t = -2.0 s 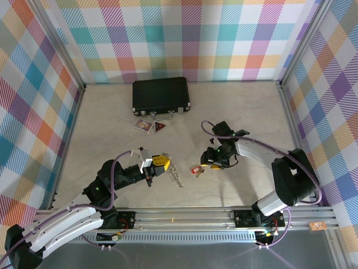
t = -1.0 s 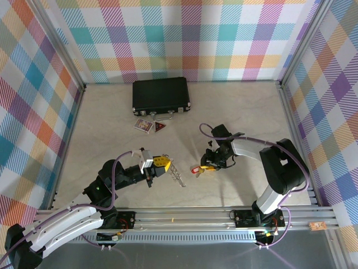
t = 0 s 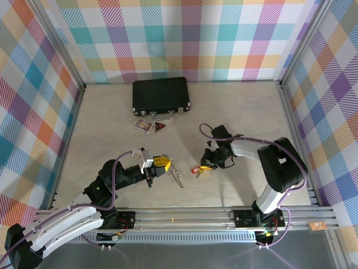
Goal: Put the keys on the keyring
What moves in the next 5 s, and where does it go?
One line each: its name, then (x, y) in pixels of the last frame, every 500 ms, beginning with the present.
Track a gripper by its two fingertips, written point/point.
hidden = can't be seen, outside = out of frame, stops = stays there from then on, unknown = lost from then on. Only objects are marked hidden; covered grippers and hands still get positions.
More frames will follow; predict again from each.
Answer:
metal disc with keyrings: (173, 171) (173, 171) (173, 172) (173, 172) (173, 172) (178, 169) (181, 170) stops
key with red tag: (197, 171) (197, 171) (197, 170) (197, 169) (191, 163) (192, 159) (191, 160) (189, 162) (187, 162) stops
robot's left gripper: (170, 161)/(170, 161) (170, 161)/(170, 161) (170, 161)/(170, 162) (170, 161)/(170, 162) (170, 161)/(170, 162) (174, 156)/(174, 156) (180, 158)/(180, 158) stops
robot's right gripper: (201, 167)/(202, 168) (201, 167)/(203, 167) (202, 166)/(203, 166) (202, 164)/(202, 164) (194, 157)/(194, 157) (192, 154)/(192, 154) (192, 155)/(192, 155) (190, 157)/(190, 157) stops

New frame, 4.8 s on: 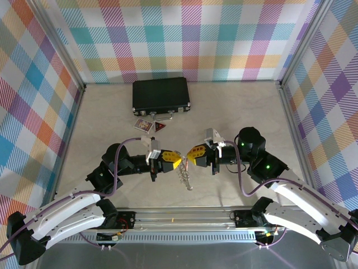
key with red tag: (186, 163) (187, 161) (186, 161) (186, 160) (185, 161) (185, 161) (187, 161) (186, 161) (186, 160) (187, 159) (195, 160)
robot's left gripper: (181, 158)/(181, 158) (181, 158)/(181, 158) (180, 158)/(180, 158) (180, 158)/(180, 158) (180, 158)/(180, 158) (180, 158)/(180, 158) (180, 158)/(180, 158) (180, 158)/(180, 158) (180, 158)/(180, 158) (180, 157)/(180, 158) (176, 152)/(177, 152)
robot's right gripper: (188, 156)/(188, 156) (188, 156)/(188, 156) (188, 155)/(188, 155) (187, 155)/(187, 155) (187, 155)/(187, 155) (187, 156)/(187, 156) (188, 156)/(188, 156) (188, 155)/(188, 155) (188, 153)/(188, 153) (188, 153)/(188, 153) (197, 154)/(197, 154)

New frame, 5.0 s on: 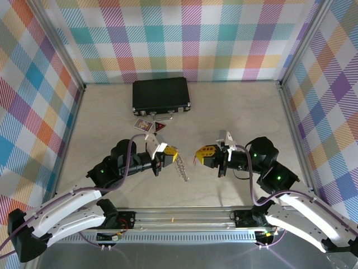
metal disc with keyrings: (180, 164) (181, 164) (176, 170) stops
key with red tag: (195, 160) (199, 157) (208, 156) (208, 162) (207, 164) (205, 164) stops
robot's left gripper: (177, 152)/(177, 152) (179, 155)/(179, 155) (186, 157)/(187, 157) (185, 159)/(186, 160) (183, 158)/(187, 160) (180, 154)/(185, 158) (180, 158)/(187, 162) (183, 160)/(189, 164) (179, 157)/(183, 159) stops
robot's right gripper: (197, 154)/(197, 154) (202, 149)/(202, 149) (211, 151)/(211, 151) (211, 158)/(211, 158) (210, 159)/(210, 159) (209, 165)/(209, 165) (210, 166)/(210, 166) (202, 157)/(208, 156) (193, 157)/(196, 157) (191, 164)/(194, 164) (191, 165)/(193, 165)

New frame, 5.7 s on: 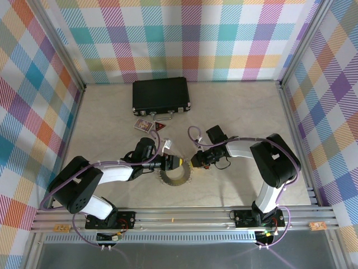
metal disc with keyrings: (176, 171) (176, 171) (176, 171) (174, 170) (183, 169) (190, 168) (189, 167) (183, 167) (184, 166) (186, 165) (188, 166)
robot's left gripper: (177, 159)/(181, 161) (176, 160)/(181, 162) (176, 161)/(181, 162) (176, 160)/(181, 161) (175, 157)/(179, 159) (174, 150)/(176, 156) (178, 149)/(178, 156) (185, 153)/(185, 157) stops
robot's right gripper: (191, 166)/(192, 166) (190, 165)/(191, 165) (189, 165)/(190, 164) (190, 165)/(190, 165) (187, 161)/(187, 161) (187, 152)/(187, 152) (187, 150)/(187, 150) (188, 153)/(188, 153) (188, 154)/(188, 154) (188, 154)/(188, 154) (190, 159)/(189, 147)

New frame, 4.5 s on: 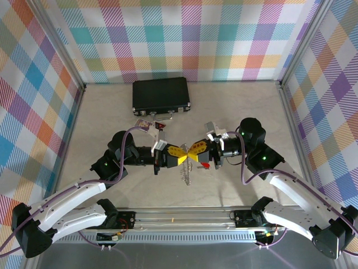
metal disc with keyrings: (186, 165) (188, 166) (187, 168) (186, 171) (185, 174) (186, 177) (191, 170) (186, 174) stops
robot's left gripper: (186, 156)/(186, 156) (186, 155)/(186, 155) (187, 160)/(187, 161) (187, 163)/(187, 163) (186, 165)/(186, 165) (187, 166)/(187, 166) (181, 157)/(182, 164) (183, 158)/(185, 165) (185, 160)/(186, 163) stops
robot's right gripper: (188, 154)/(188, 154) (190, 159)/(189, 148) (193, 158)/(194, 147) (193, 164)/(194, 153) (189, 168)/(189, 162) (189, 166)/(189, 166) (189, 163)/(189, 163) (188, 164)/(188, 164) stops

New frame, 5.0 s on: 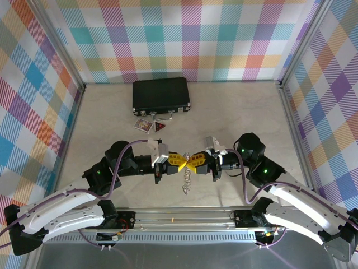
metal disc with keyrings: (187, 173) (186, 174) (186, 175) (186, 174) (183, 171) (181, 174) (180, 172) (180, 168) stops
robot's left gripper: (186, 161)/(186, 161) (186, 158)/(186, 163) (185, 161)/(185, 163) (185, 162)/(185, 162) (182, 161)/(182, 161) (179, 161)/(179, 162) (178, 162)/(178, 163) (179, 159)/(179, 159) (179, 157)/(179, 157) stops
robot's right gripper: (187, 165)/(187, 165) (187, 166)/(187, 166) (187, 165)/(187, 165) (186, 164)/(186, 164) (192, 163)/(194, 149) (196, 152)/(209, 144) (201, 163)/(213, 162) (208, 164)/(217, 165) (208, 166)/(215, 168) (208, 167)/(212, 168) (209, 167)/(211, 168)

